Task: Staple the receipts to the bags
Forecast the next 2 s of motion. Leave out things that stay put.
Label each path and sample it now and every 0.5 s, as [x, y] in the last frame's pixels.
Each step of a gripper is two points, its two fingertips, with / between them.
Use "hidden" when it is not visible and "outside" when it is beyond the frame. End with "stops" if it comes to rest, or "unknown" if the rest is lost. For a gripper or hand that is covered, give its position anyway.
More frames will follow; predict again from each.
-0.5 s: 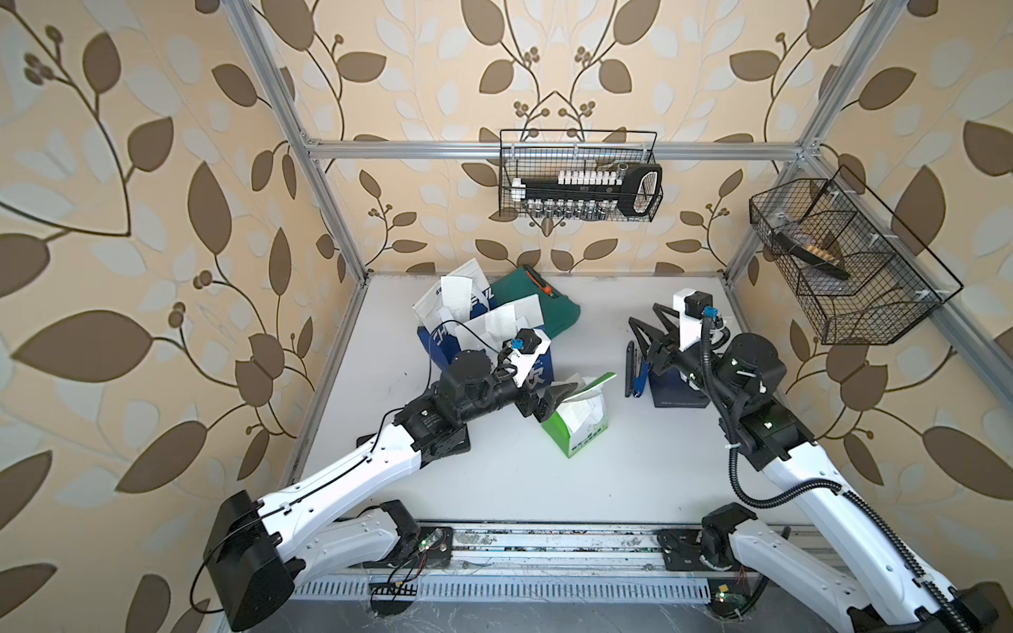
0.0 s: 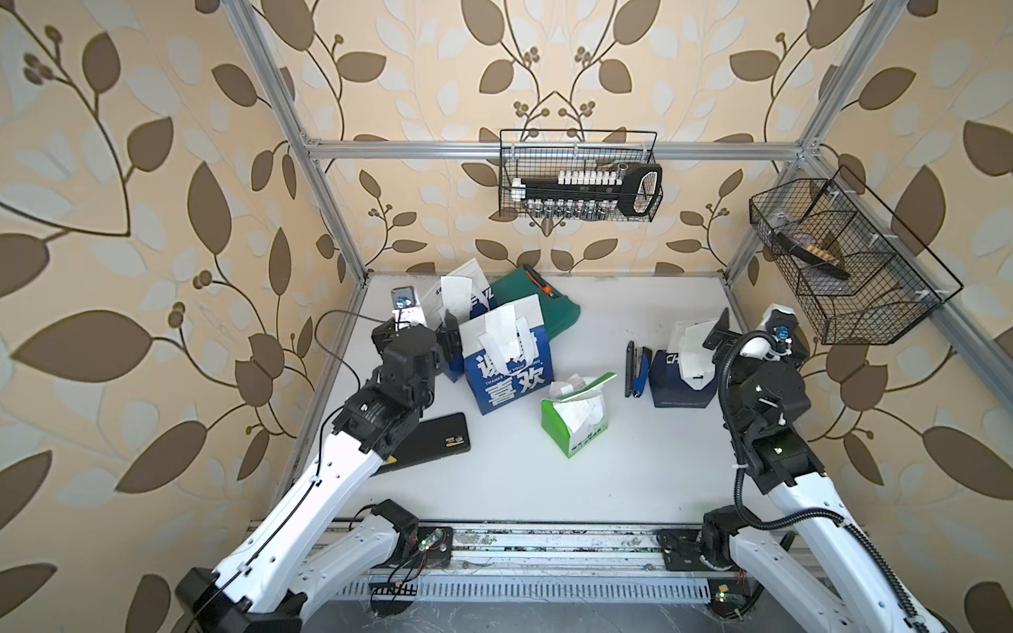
navy bag with white receipt: [684, 367] [671, 339] [666, 332] stops
robot's left gripper: [396, 322]/[446, 314] [371, 380]/[413, 369] [396, 373]/[435, 368] stops
robot's right gripper: [726, 311]/[781, 327] [688, 369]/[730, 378] [672, 361]/[714, 364] [658, 364]/[698, 366] [658, 362]/[698, 364]

